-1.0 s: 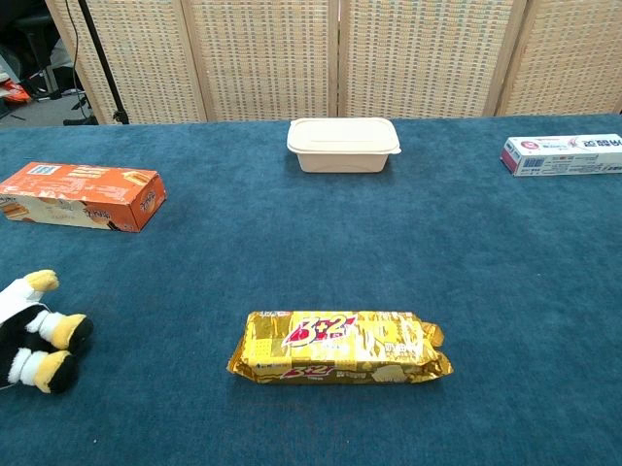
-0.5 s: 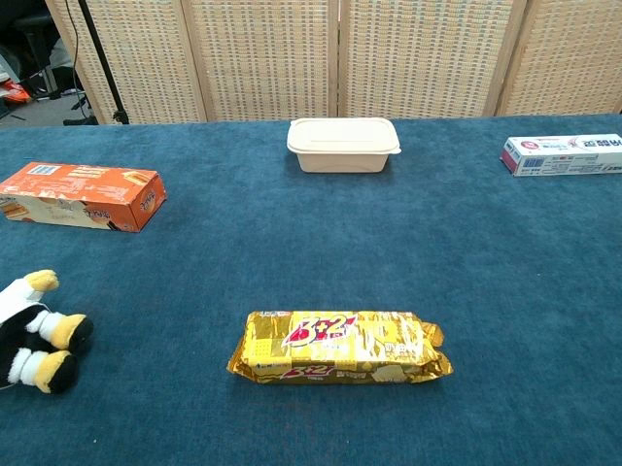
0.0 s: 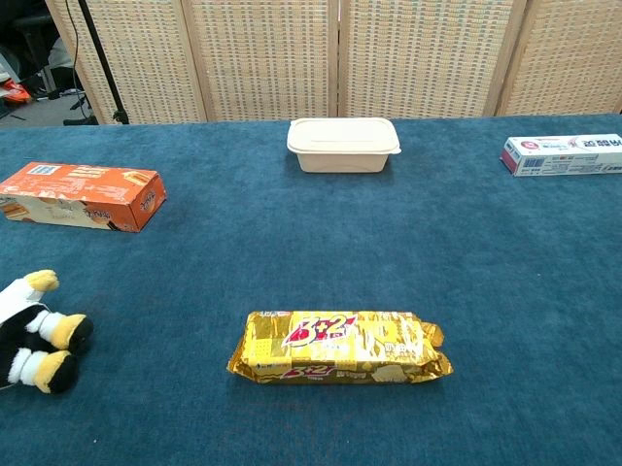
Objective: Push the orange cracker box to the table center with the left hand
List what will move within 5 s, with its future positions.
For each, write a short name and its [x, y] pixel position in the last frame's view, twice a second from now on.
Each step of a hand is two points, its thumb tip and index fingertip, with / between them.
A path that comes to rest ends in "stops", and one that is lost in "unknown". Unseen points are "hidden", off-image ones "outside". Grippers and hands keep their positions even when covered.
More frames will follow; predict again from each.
orange cracker box: [82, 196] [82, 196] [82, 196] [82, 196] [82, 196] [82, 196] [82, 196] [82, 196] [82, 196] [94, 197] [124, 202]
left robot hand: outside outside outside outside outside outside outside outside [9, 183]/[8, 152] [38, 196]/[41, 163] [63, 207]/[71, 171]

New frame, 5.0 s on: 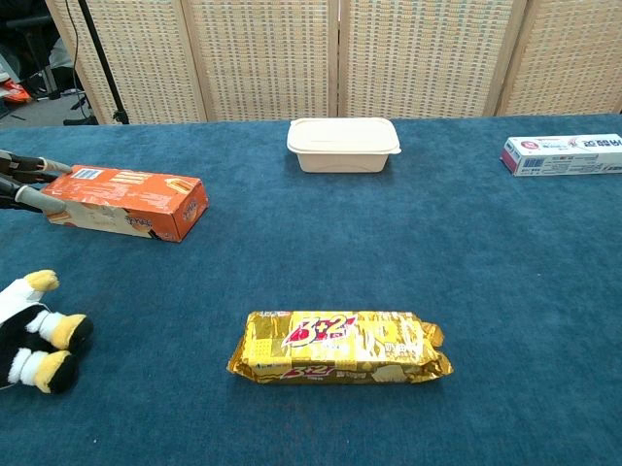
orange cracker box: [124, 202] [151, 202] [178, 203] [211, 205] [242, 207] [271, 209] [306, 212] [335, 215] [360, 218] [369, 218] [369, 218]
left robot hand: [63, 207]/[71, 171] [81, 212]/[90, 175] [102, 215]/[115, 177] [135, 222]/[147, 180] [164, 224]/[175, 183] [191, 228]/[201, 185] [222, 231]/[232, 187] [248, 234]/[257, 187] [266, 233]/[274, 183] [253, 218]/[262, 164] outside

